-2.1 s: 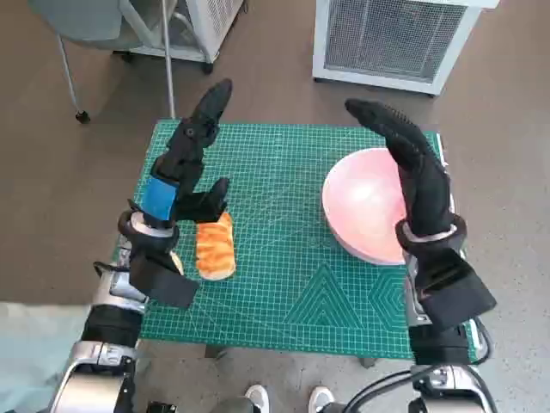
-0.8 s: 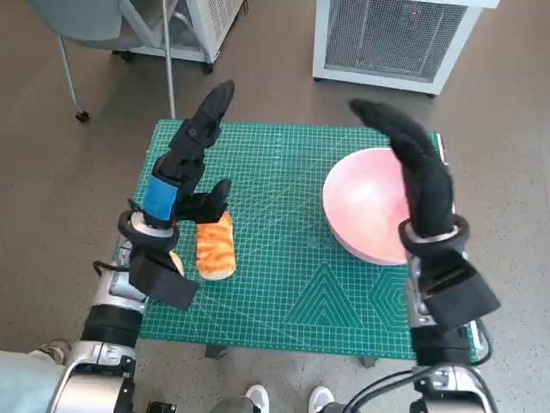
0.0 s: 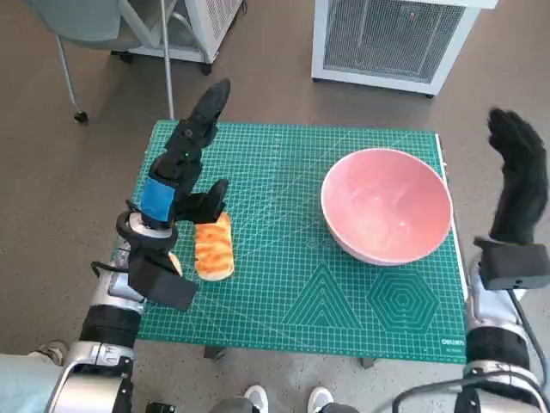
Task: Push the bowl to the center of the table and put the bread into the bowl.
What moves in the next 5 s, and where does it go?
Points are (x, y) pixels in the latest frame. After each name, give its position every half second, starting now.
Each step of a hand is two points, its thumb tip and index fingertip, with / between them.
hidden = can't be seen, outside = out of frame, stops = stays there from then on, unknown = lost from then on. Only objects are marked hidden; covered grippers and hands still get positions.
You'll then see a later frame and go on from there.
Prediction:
pink bowl: (387, 206) (387, 206) (378, 206) (368, 209) (342, 214) (329, 218) (323, 219) stops
left robot hand: (224, 182)/(227, 81) (226, 182)/(228, 82) (225, 182)/(225, 83) (221, 182)/(223, 84) (217, 181)/(217, 83) (217, 181)/(216, 86) (216, 183)/(216, 88) (211, 187)/(212, 93) (207, 188)/(210, 94) (201, 200)/(215, 106) (185, 227)/(226, 151)
right robot hand: (533, 151)/(496, 112) (529, 167)/(486, 145) (475, 173)/(439, 168) (456, 163)/(418, 163) (432, 163)/(392, 163) (415, 163)/(375, 161) (416, 151)/(372, 147) (440, 136)/(392, 119) (429, 138)/(382, 96) (412, 145)/(371, 105) (412, 145)/(372, 104)

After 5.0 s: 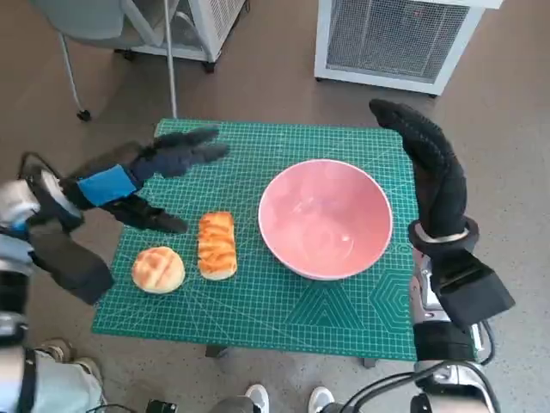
long ridged bread: (215, 245) (215, 245) (215, 245) (215, 245) (215, 245) (215, 245) (215, 245) (214, 247) (208, 254) (197, 263) (196, 259)
left robot hand: (185, 227)/(226, 151) (176, 254)/(238, 198) (174, 262)/(237, 220) (178, 257)/(241, 224) (186, 253)/(247, 220) (192, 256)/(250, 224) (193, 258)/(248, 232) (191, 255)/(240, 238) (190, 258)/(231, 247) (179, 266)/(218, 254) (175, 261)/(216, 247)
right robot hand: (412, 145)/(372, 104) (414, 143)/(373, 103) (417, 145)/(376, 104) (424, 148)/(383, 105) (428, 151)/(388, 108) (431, 155)/(393, 112) (433, 157)/(394, 114) (432, 157)/(392, 114) stops

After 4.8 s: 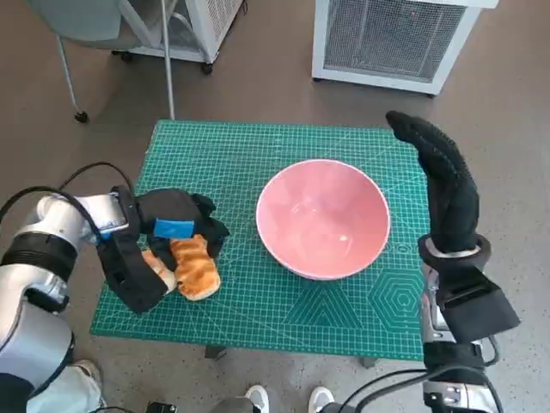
long ridged bread: (193, 265) (199, 249) (207, 230) (221, 206) (257, 202) (294, 199) (321, 196) (321, 225) (319, 224) (323, 225) (323, 225)
left robot hand: (174, 268)/(214, 256) (177, 252)/(218, 235) (183, 232)/(225, 212) (194, 206)/(237, 186) (231, 204)/(276, 185) (268, 202)/(314, 185) (297, 201)/(343, 185) (299, 205)/(360, 163) (296, 200)/(367, 136) (194, 195)/(267, 108) (142, 230)/(200, 146)
right robot hand: (428, 157)/(388, 115) (428, 156)/(388, 115) (428, 156)/(388, 114) (428, 156)/(388, 114) (433, 158)/(394, 116) (437, 160)/(399, 118) (441, 162)/(404, 119) (442, 162)/(406, 119) (438, 162)/(401, 119) (438, 162)/(400, 119) (432, 161)/(393, 119)

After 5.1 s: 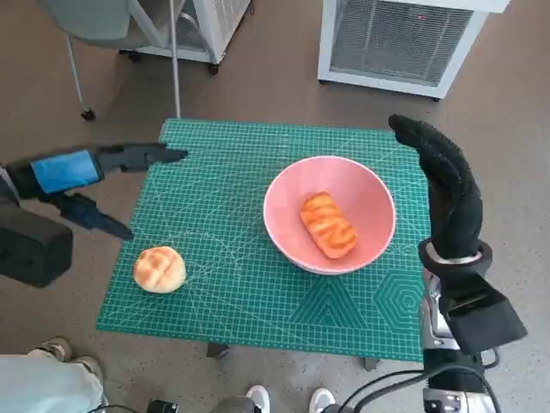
round bread bun: (156, 271) (156, 271) (156, 271) (156, 271) (156, 271) (156, 271) (161, 263) (231, 213) (298, 177) (334, 203) (319, 219)
left robot hand: (132, 237)/(187, 154) (132, 251)/(183, 178) (141, 289)/(187, 229) (142, 297)/(184, 243) (145, 293)/(185, 243) (144, 289)/(181, 258) (145, 281)/(186, 254) (212, 230)/(256, 204) (275, 195)/(324, 170) (313, 217)/(364, 201) (302, 228)/(348, 207)
right robot hand: (431, 161)/(392, 120) (427, 157)/(388, 116) (431, 158)/(391, 117) (433, 157)/(394, 115) (433, 157)/(394, 116) (433, 158)/(394, 117) (433, 157)/(394, 115) (433, 156)/(394, 115) (434, 156)/(395, 114) (441, 156)/(402, 114) (447, 156)/(410, 113)

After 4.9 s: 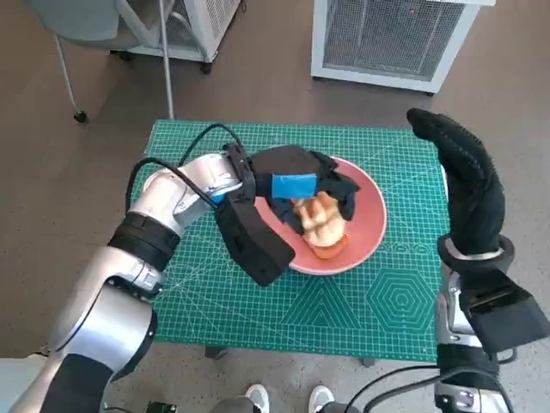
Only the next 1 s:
left robot hand: (302, 231)/(347, 218) (302, 215)/(350, 162) (302, 198)/(352, 107)

